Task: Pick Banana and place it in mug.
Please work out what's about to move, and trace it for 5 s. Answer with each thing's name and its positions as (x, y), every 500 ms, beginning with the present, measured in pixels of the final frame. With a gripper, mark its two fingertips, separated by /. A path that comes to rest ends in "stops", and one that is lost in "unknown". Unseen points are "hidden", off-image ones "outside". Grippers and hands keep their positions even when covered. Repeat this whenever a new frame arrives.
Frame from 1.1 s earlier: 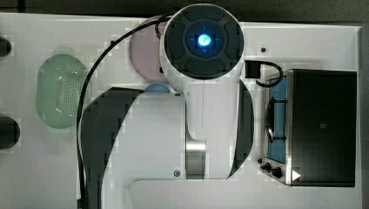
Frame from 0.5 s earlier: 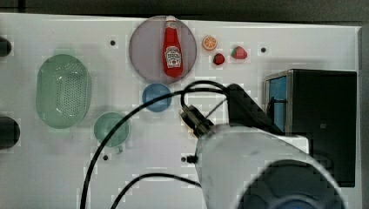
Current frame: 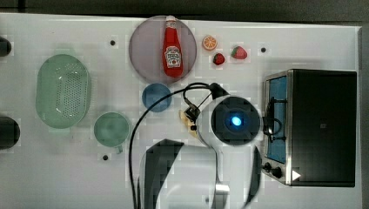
yellow peeled toy banana: (192, 122) (192, 122) (192, 122) (193, 120) (195, 116) (196, 113) (197, 102) (159, 116) (105, 133) (104, 121) hidden
gripper: (218, 140)/(194, 119) (208, 139)/(184, 130) (208, 132)/(185, 128) (205, 137)/(186, 136) (199, 130)/(189, 129) (204, 133)/(193, 132) (212, 128)/(198, 126) (162, 140)/(149, 139) (105, 154)/(92, 152) (108, 131)/(97, 128) (124, 145)/(107, 138)

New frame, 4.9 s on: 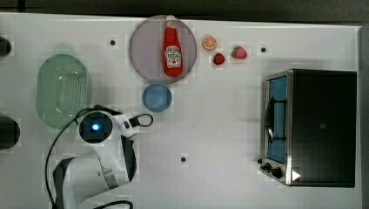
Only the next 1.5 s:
gripper: (123, 144)/(109, 139) (121, 137)/(97, 126) (134, 136)/(104, 118) (193, 156)/(162, 127)

